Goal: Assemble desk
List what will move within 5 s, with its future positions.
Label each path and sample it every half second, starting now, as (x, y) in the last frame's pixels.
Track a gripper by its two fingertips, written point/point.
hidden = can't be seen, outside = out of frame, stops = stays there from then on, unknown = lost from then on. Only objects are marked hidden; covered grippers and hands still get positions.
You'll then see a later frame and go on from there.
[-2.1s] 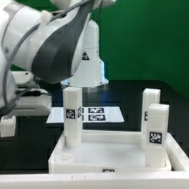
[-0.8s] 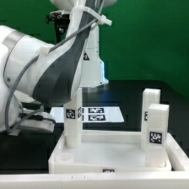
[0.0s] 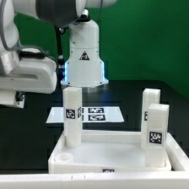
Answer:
white square desk leg: (5, 98) (8, 94) (24, 95) (39, 95) (63, 102) (71, 107) (65, 116) (64, 122) (62, 125) (60, 128) (62, 130)
gripper: (3, 97)/(16, 99) outside/(11, 86) (5, 69)/(21, 69) (18, 63)/(35, 64) (56, 85)/(73, 85) (65, 88)/(82, 88) (55, 99)/(71, 100) (56, 107)/(73, 108) (54, 113)/(70, 115) (48, 113)/(82, 116) (52, 116)/(88, 118)

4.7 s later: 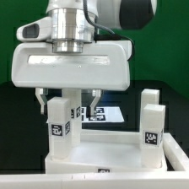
white square desk leg: (59, 129) (64, 130) (69, 131) (72, 132) (73, 132) (73, 132) (73, 132) (71, 134) (70, 135) stops
white desk top with attached legs: (107, 152) (111, 152) (114, 152) (117, 151) (118, 151) (118, 151) (118, 151) (118, 152) (118, 153) (118, 154) (118, 155)
gripper: (49, 114)/(85, 117) (49, 114)/(86, 115) (59, 115)/(75, 116) (68, 114)/(74, 118) (67, 114)/(70, 119) (58, 114)/(85, 118) (53, 116)/(90, 116) (65, 116)/(79, 117) (79, 115)/(80, 119) (81, 116)/(77, 124) (71, 116)/(89, 123)

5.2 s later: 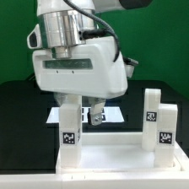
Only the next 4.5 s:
gripper: (67, 117)/(92, 122) (57, 117)/(89, 120) (68, 118)/(78, 121) (71, 117)/(71, 122) (61, 116)/(82, 122) (52, 117)/(88, 120) (54, 119)/(87, 120) (68, 119)/(81, 122) (73, 118)/(77, 122) (80, 116)/(75, 121)

